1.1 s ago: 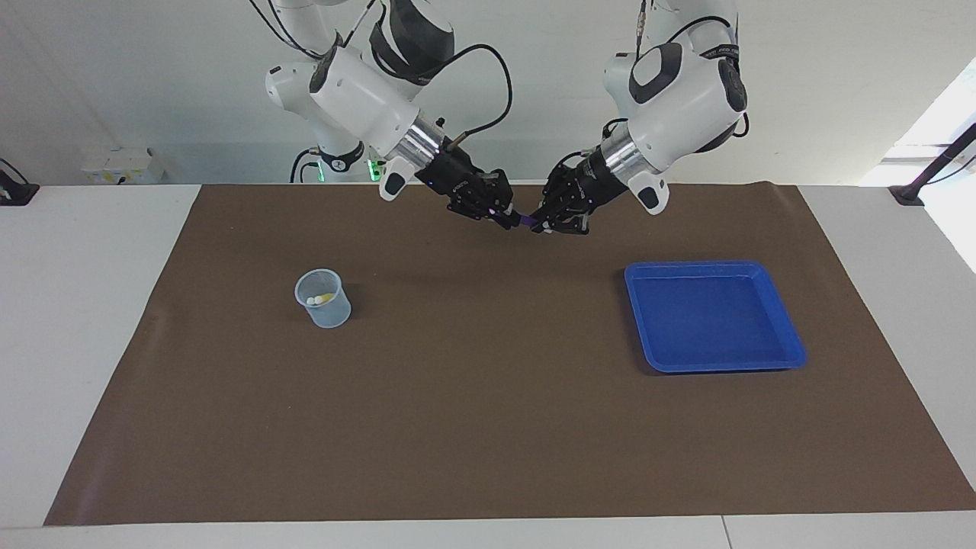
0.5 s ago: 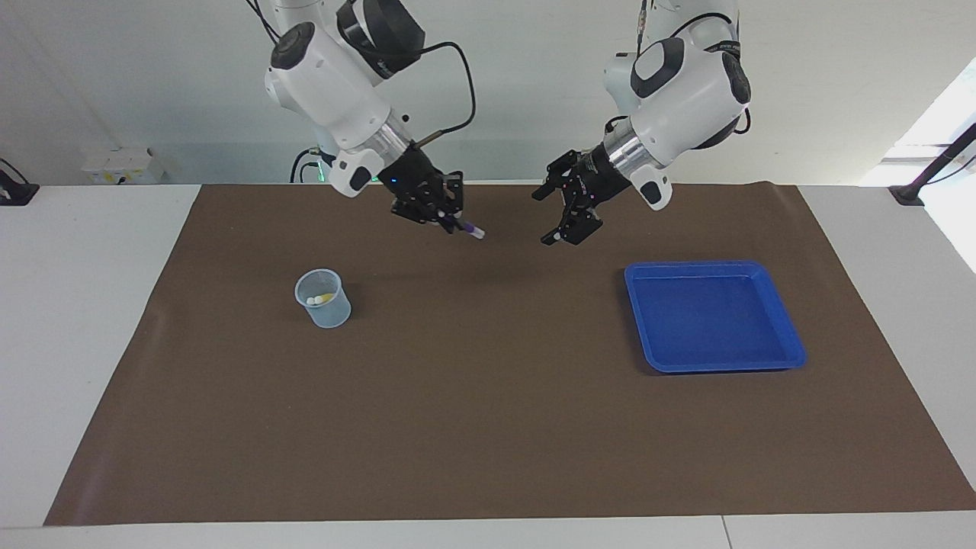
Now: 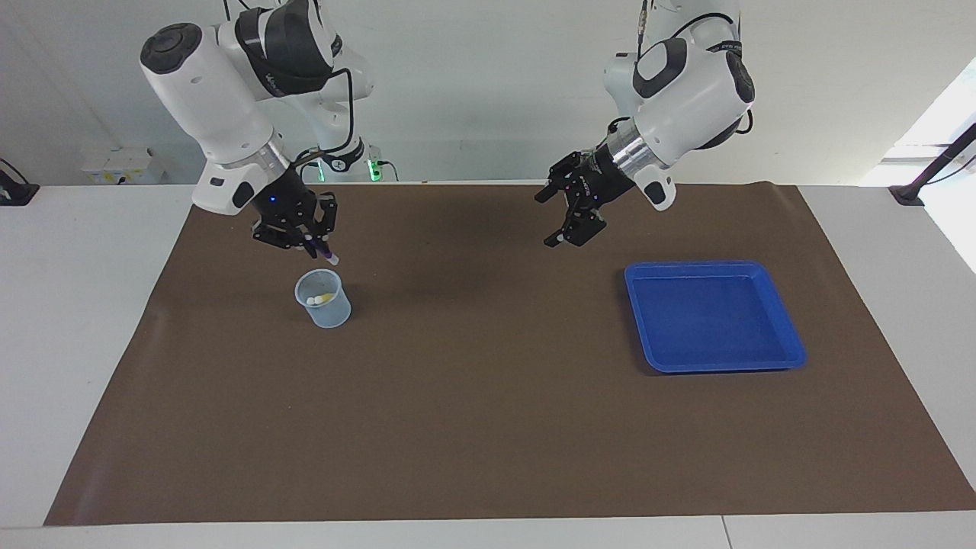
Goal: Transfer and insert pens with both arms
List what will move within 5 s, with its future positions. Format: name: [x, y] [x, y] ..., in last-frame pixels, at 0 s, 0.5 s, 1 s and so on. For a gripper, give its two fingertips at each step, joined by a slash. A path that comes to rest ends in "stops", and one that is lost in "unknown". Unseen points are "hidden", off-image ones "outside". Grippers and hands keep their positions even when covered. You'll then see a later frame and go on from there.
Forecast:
purple pen with white cap: [325, 252] [313, 279] [319, 291] [319, 300] stops
robot's left gripper: [549, 243]/[539, 202] [550, 243]/[539, 203] [555, 247]/[546, 208] [592, 256]/[599, 225] [653, 251]/[679, 228] [702, 211]/[746, 201] [720, 180]/[773, 182] [720, 200]/[771, 199] [711, 196]/[762, 197] stops
robot's right gripper: [315, 254]/[325, 251] [307, 282]/[316, 279] [314, 286]/[324, 281] [283, 284]/[329, 265] [245, 255]/[296, 237] [231, 227]/[283, 210] [229, 216]/[283, 206] [226, 211]/[282, 201] [226, 193]/[281, 184] [226, 188]/[281, 178] [246, 195]/[300, 188]

